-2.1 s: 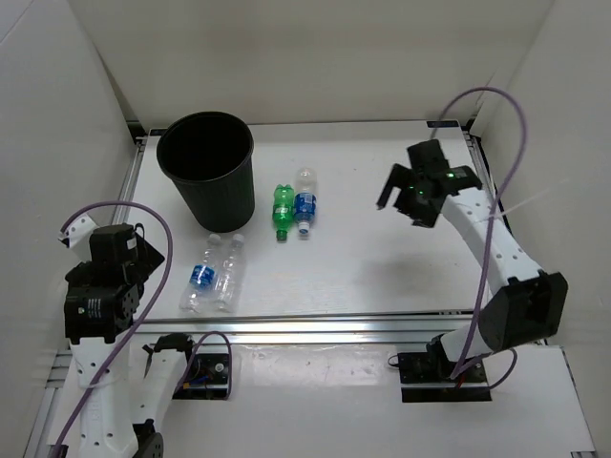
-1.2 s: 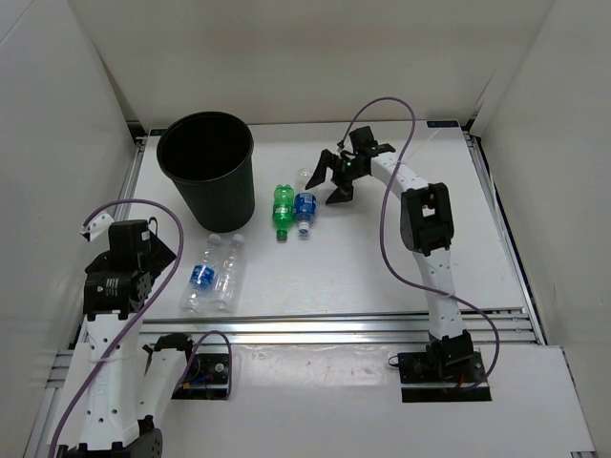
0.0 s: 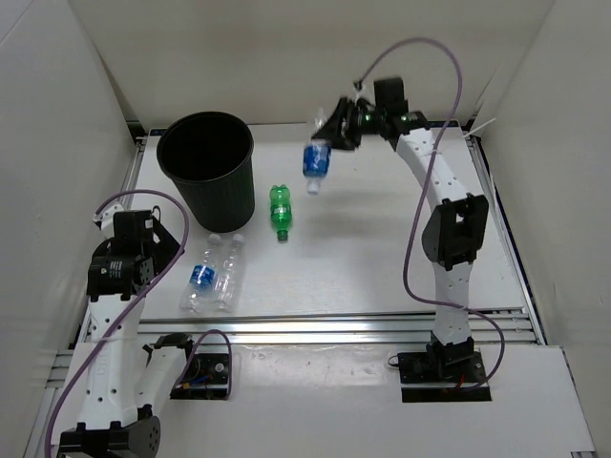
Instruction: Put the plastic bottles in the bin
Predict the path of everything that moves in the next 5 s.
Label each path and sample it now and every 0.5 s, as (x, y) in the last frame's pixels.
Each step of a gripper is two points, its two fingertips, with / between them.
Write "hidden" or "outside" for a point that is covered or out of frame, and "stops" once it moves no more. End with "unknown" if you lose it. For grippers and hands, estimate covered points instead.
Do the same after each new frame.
clear bottle with blue label: (317, 152) (237, 100) (213, 154) (200, 178) hidden hidden hidden hidden hidden hidden hidden
green plastic bottle: (281, 211) (281, 211) (281, 211) (281, 211) (281, 211) (280, 213) (279, 203) (287, 74) (211, 141) (210, 164) (210, 164)
robot's left gripper: (140, 275)/(172, 250) (150, 262)/(184, 242) (142, 265)/(178, 245) (143, 268)/(176, 245) (164, 284)/(193, 259) (158, 282)/(189, 258) (150, 290)/(181, 264) (154, 280)/(185, 255) (157, 274)/(192, 257) (170, 263)/(204, 251) (185, 263)/(218, 255)
robot's right gripper: (311, 139)/(319, 146) (235, 81)/(244, 83) (213, 99)/(243, 89) (331, 99)/(352, 112) (298, 165)/(314, 180) (274, 199)/(292, 213) (276, 212)/(286, 221) (286, 54)/(296, 56) (202, 127)/(224, 116) outside (344, 82)/(361, 102)

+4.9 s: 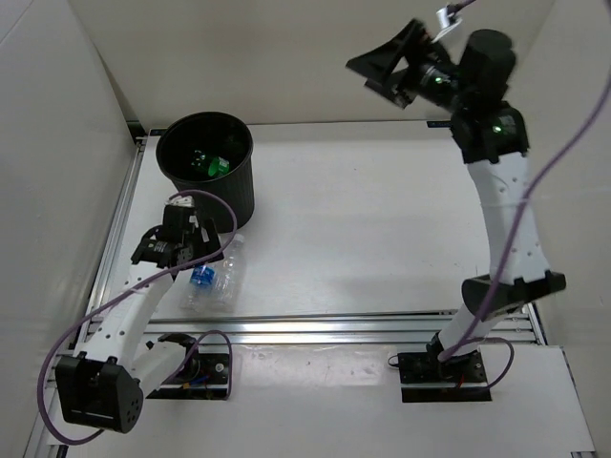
clear bottle with blue label: (201, 275) (202, 275) (200, 273) (160, 179) (190, 130) (226, 146) stops
clear unlabelled bottle: (229, 274) (239, 274) (258, 274) (252, 276) (239, 278) (230, 279) (238, 278) (243, 274) (238, 268) (197, 154) hidden
robot's left gripper: (185, 262)/(218, 253) (187, 279)/(217, 267) (188, 279)/(208, 268) (145, 194)/(167, 175) (157, 127)/(192, 107) (159, 199)/(190, 184) (212, 275)/(241, 258) (224, 280)/(254, 266) (228, 278)/(249, 268) (191, 173)/(216, 159) (168, 136)/(201, 117)
robot's right gripper: (350, 62)/(367, 80) (391, 66)/(402, 86) (408, 67)/(416, 89) (395, 100)/(405, 123) (389, 103)/(401, 123) (393, 128)/(408, 145) (390, 133)/(406, 149) (392, 133)/(409, 149) (394, 137)/(410, 153) (390, 140)/(406, 158) (391, 131)/(406, 147)

